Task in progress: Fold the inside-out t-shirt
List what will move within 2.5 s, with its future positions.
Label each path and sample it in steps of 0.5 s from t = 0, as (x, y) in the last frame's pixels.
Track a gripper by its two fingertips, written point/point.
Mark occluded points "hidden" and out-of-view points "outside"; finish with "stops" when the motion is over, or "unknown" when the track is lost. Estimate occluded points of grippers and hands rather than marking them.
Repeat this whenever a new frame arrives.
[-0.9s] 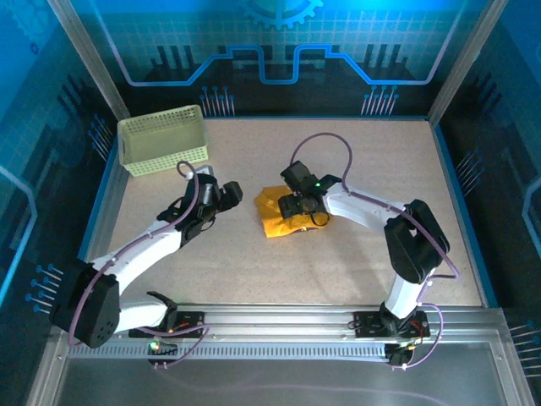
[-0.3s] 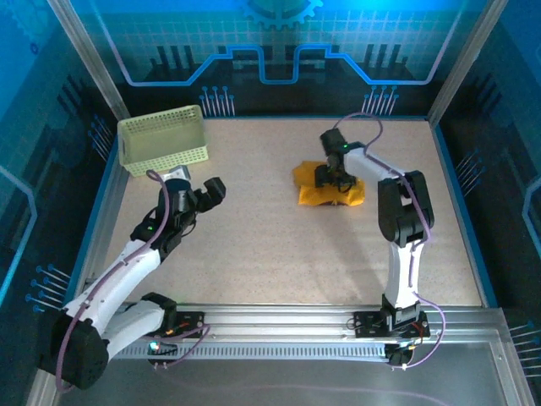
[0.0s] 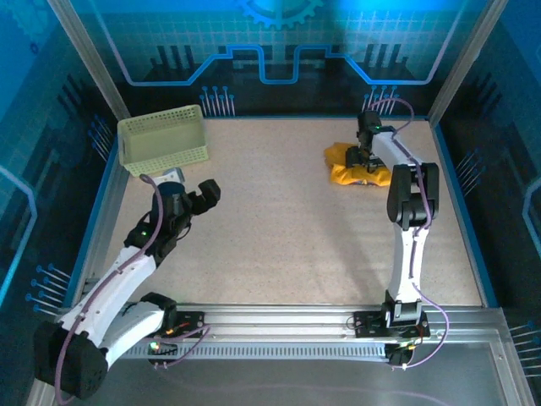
folded orange t-shirt: (360, 164) (382, 149) stops
robot's left gripper: (186, 196)/(212, 184) (181, 199)/(208, 189) (172, 196)/(202, 189) (180, 197)/(209, 198) (178, 189)/(206, 190) (177, 189)/(205, 189)
robot's right gripper: (352, 165)/(373, 165) (373, 145)/(395, 142) (357, 151)/(387, 148) (349, 199)/(377, 195) (346, 193)/(373, 188) (347, 190)/(375, 185)

